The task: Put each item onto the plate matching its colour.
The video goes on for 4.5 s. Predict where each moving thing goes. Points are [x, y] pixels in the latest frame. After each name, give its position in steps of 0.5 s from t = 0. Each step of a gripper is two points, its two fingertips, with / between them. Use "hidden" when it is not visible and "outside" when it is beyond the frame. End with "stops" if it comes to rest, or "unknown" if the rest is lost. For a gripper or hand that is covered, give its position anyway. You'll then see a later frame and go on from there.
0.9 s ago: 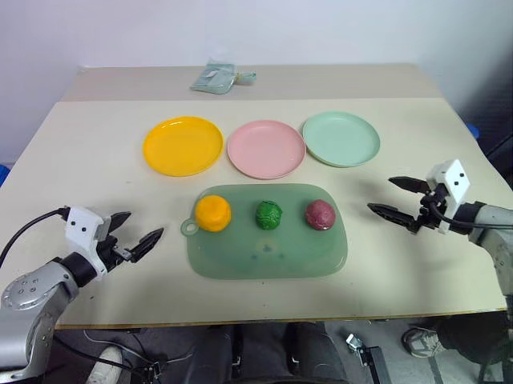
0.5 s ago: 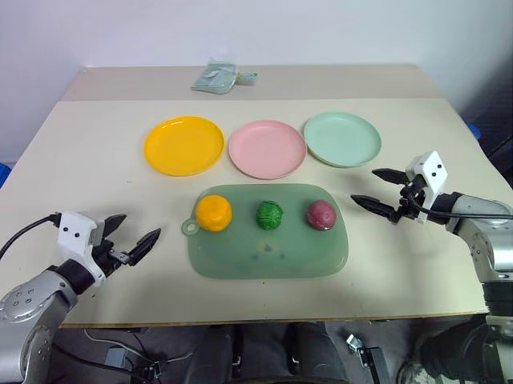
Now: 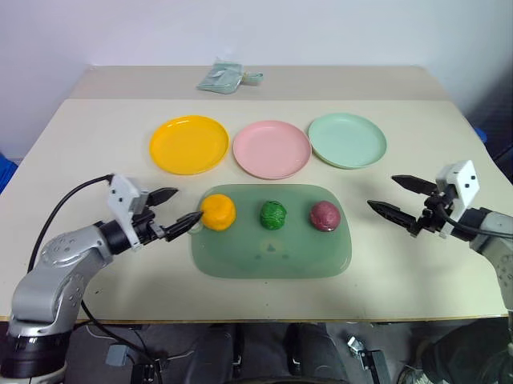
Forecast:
yellow toy pepper: [217, 212] [219, 211] [176, 134] [179, 141] [183, 147] [184, 146] [177, 148] [180, 148] [176, 149] [176, 149]
green toy cabbage: [273, 215] [273, 215] [276, 215] [274, 215] [273, 214] [327, 122] [349, 148] stops
purple toy cabbage: [325, 216] [325, 216] [328, 216] hidden hidden [326, 215] [321, 214] [323, 214] [277, 150] [275, 149]
left gripper: [204, 212]/[179, 190] [228, 221]/[213, 195] [192, 138]/[170, 128] [215, 190]/[197, 165] [235, 238]/[220, 203] [244, 247]/[227, 211] [248, 246]/[228, 212] [250, 246]/[231, 212] [224, 222]/[197, 196] [209, 226]/[180, 203]
right gripper: [367, 201]/[391, 177] [345, 227]/[366, 196] [322, 220]/[342, 187] [289, 224]/[308, 192] [263, 224]/[279, 196] [315, 130]/[330, 114] [331, 131]/[354, 125] [316, 224]/[332, 197] [269, 158]/[287, 142] [264, 146]/[289, 122]

